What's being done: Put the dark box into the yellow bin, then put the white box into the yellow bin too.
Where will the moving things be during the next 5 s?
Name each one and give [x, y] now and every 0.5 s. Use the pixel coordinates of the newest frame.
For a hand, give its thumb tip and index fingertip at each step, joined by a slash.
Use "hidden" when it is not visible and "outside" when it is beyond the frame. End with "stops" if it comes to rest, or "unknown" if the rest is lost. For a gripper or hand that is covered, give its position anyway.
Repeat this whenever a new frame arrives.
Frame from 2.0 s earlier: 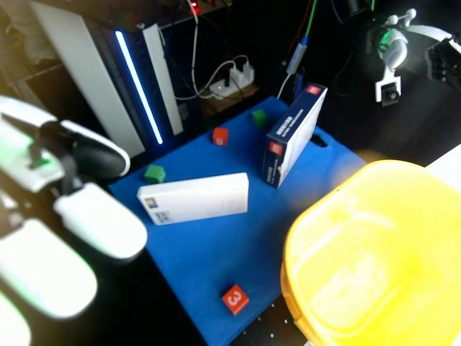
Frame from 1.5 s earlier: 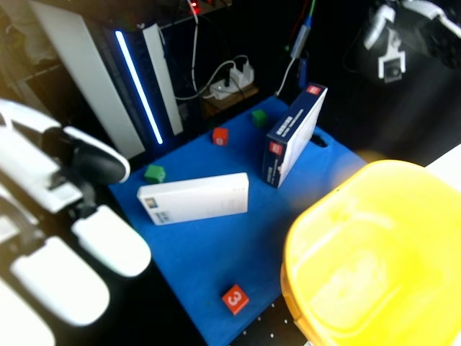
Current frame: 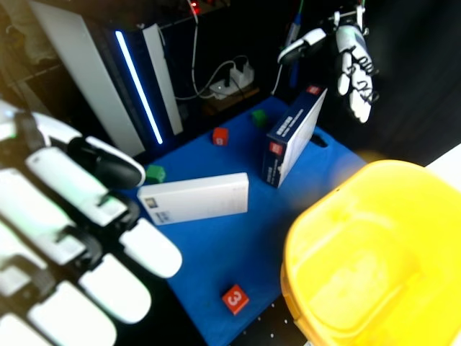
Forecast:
dark blue calculator box: [294, 135] [291, 134] [287, 132] [289, 132] [313, 114] [352, 98] [398, 103] [442, 94] [434, 153] [421, 258] [406, 252]
left robot hand: [140, 179]/[175, 267] [140, 179]/[175, 268] [140, 179]/[175, 269] [141, 178]/[176, 268] [143, 179]/[182, 268] [166, 176]/[218, 256] [196, 173]/[260, 235] [215, 175]/[292, 219] [223, 176]/[305, 210] [228, 174]/[310, 203] [213, 169]/[286, 194]
right robot hand: [281, 61]/[343, 92] [287, 76]/[325, 107] [293, 91]/[307, 122] [298, 97]/[304, 128] [322, 77]/[334, 103] [354, 58]/[377, 81] [390, 54]/[428, 85] [431, 47]/[460, 79] [426, 83]/[460, 108] [414, 100]/[460, 97] [408, 96]/[460, 91]

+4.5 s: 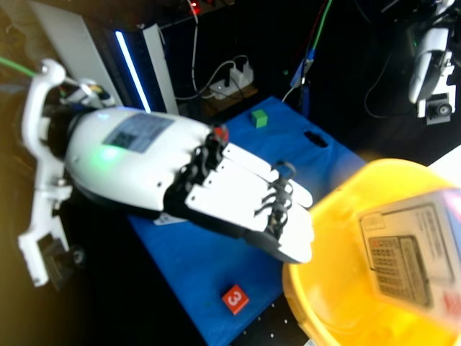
dark blue calculator box: [421, 258] [406, 252] [391, 247] stops
flat white box: [194, 198] [194, 198] [194, 198] [195, 201] [196, 203] [202, 203] [214, 197] [236, 191] [246, 216] [267, 239] [319, 257]
left robot hand: [228, 174]/[310, 203] [213, 169]/[286, 194] [199, 164]/[263, 186] [194, 172]/[242, 192] [194, 180]/[226, 199] [200, 180]/[231, 193] [211, 172]/[244, 181] [231, 157]/[273, 166] [246, 175]/[294, 184] [272, 196]/[324, 200] [317, 209]/[371, 204]
right robot hand: [414, 100]/[460, 97] [408, 96]/[460, 91] [402, 92]/[460, 84] [403, 96]/[460, 86] [406, 96]/[460, 88] [417, 81]/[460, 81] [419, 82]/[460, 81] [401, 81]/[460, 80] [380, 89]/[460, 88] [364, 95]/[460, 97] [346, 96]/[460, 105]

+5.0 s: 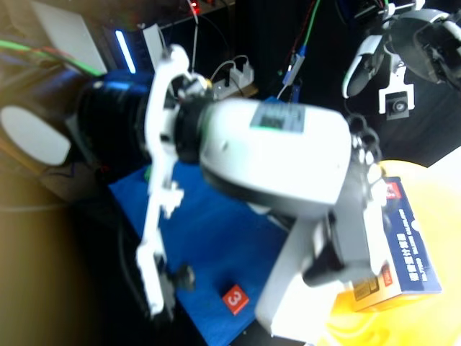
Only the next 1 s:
dark blue calculator box: [389, 246] [405, 268] [400, 280]
flat white box: [319, 257] [376, 238] [378, 232]
left robot hand: [317, 209]/[371, 204] [328, 191]/[448, 196] [313, 180]/[441, 182]

